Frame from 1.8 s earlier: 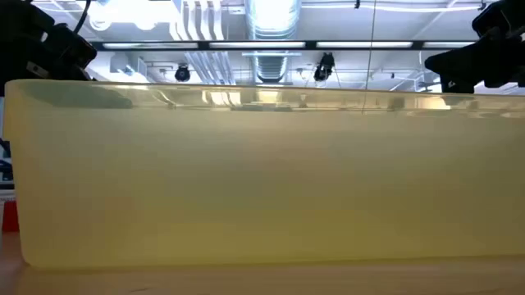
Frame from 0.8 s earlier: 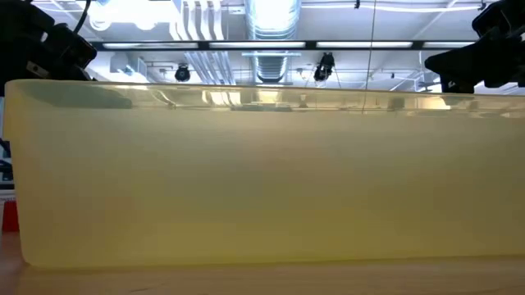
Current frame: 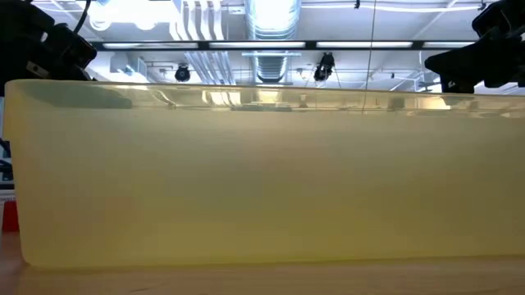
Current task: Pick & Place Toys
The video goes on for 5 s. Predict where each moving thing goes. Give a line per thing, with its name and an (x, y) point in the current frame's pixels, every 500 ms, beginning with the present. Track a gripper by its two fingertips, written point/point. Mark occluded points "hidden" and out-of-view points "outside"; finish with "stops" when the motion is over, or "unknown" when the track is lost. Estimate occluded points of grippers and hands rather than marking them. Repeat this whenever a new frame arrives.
robot's left gripper: (129, 105)/(127, 104) (129, 105)/(127, 104) (129, 105)/(127, 104) (129, 105)/(127, 104) (129, 104)/(128, 104) (141, 64)/(140, 62) (143, 66)/(142, 64) (146, 62)/(146, 61) (146, 63)/(145, 61) (146, 62)/(145, 60) (145, 68)/(145, 66)
robot's right gripper: (427, 63)/(426, 64) (427, 63)/(426, 64) (427, 63)/(426, 64) (427, 63)/(426, 64) (427, 63)/(426, 64) (427, 63)/(426, 64) (427, 30)/(427, 31) (427, 32)/(426, 33) (429, 35)/(423, 40) (422, 27)/(405, 47) (424, 73)/(416, 86)

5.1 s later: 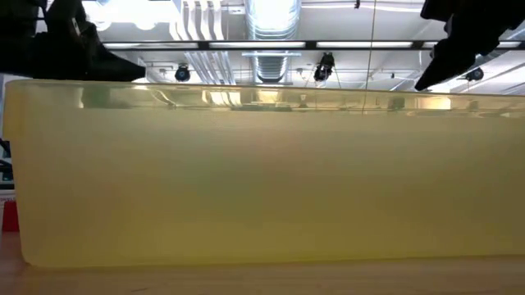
robot's left gripper: (145, 74)/(144, 72) (144, 77)/(144, 75) (145, 63)/(144, 61) stops
robot's right gripper: (426, 80)/(417, 90) (466, 107)/(450, 108) (491, 130)/(464, 120) (487, 133)/(461, 122) (485, 135)/(459, 123) (482, 137)/(461, 126) (490, 139)/(467, 131) (488, 142)/(455, 129) (492, 169)/(461, 145) (474, 167)/(462, 154) (468, 160)/(460, 150)

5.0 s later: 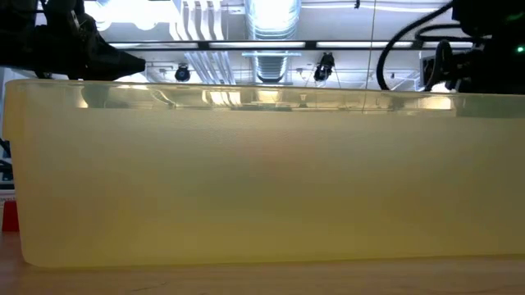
translucent yellow plastic bin: (267, 174) (267, 174) (267, 174) (267, 174) (267, 174) (267, 174) (267, 174) (267, 174) (267, 174) (273, 173) (279, 173)
large green die: hidden (441, 131) (404, 96) (387, 69) (375, 80) (366, 103) (362, 133) (357, 153) (369, 160) (370, 164) (371, 169)
robot's left gripper: (145, 66)/(144, 64) (145, 66)/(144, 64) (145, 65)/(145, 63) (145, 66)/(145, 64) (147, 46)/(147, 43) (156, 63)/(156, 61) (159, 64)/(159, 62) (159, 66)/(159, 64) (155, 77)/(156, 75) stops
robot's right gripper: (468, 160)/(460, 150) (448, 127)/(442, 121) (405, 76)/(400, 73) (393, 54)/(385, 49) (381, 63)/(370, 57) (376, 78)/(363, 71) (365, 107)/(354, 100) (359, 122)/(351, 113) (373, 128)/(365, 120) (381, 143)/(362, 125) (375, 116)/(346, 95)

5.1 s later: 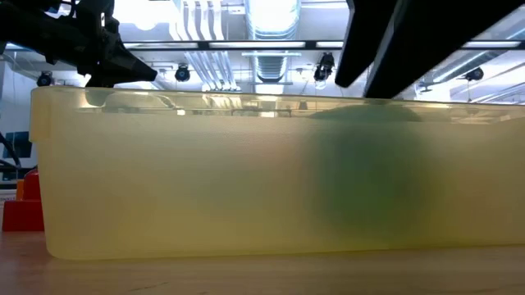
small red block: hidden hidden hidden hidden hidden hidden hidden hidden hidden (396, 48) (373, 49)
robot's left gripper: (155, 77)/(156, 75) (155, 77)/(156, 75) (159, 34)/(159, 31) (156, 27)/(156, 25) (157, 27)/(156, 25) (157, 28)/(156, 25) (157, 28)/(156, 25) (157, 28)/(156, 25) (157, 28)/(157, 26) (178, 35)/(179, 33) (195, 39)/(196, 34)
robot's right gripper: (369, 101)/(342, 84) (392, 22)/(395, 26) (468, 26)/(493, 37) outside (523, 158)/outside (519, 177)/outside outside outside outside (431, 74)/(435, 77) (351, 62)/(358, 59)

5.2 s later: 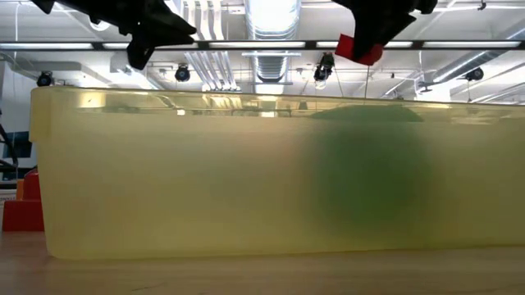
small red block: (359, 50) (369, 68) hidden hidden hidden hidden hidden hidden hidden hidden hidden
robot's left gripper: (193, 40)/(194, 33) (189, 43)/(189, 36) (187, 44)/(188, 37) stops
robot's right gripper: (357, 58)/(367, 56) (368, 71)/(379, 72) (365, 127)/(376, 127) (372, 163)/(382, 162) (372, 176)/(382, 175) (372, 183)/(382, 183) (373, 183)/(383, 183) (368, 183)/(386, 182) (367, 181)/(387, 181) (370, 154)/(391, 154) (356, 130)/(379, 135)

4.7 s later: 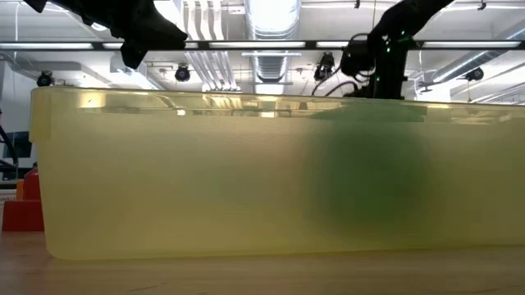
robot's right gripper: (367, 141)/(388, 142) (348, 124)/(371, 130) (321, 112)/(345, 125) (325, 142)/(354, 151) (325, 158)/(359, 163) (340, 171)/(375, 169) (349, 174)/(384, 170) (334, 174)/(371, 174) (334, 192)/(371, 189) (338, 196)/(373, 192) (340, 194)/(366, 190)

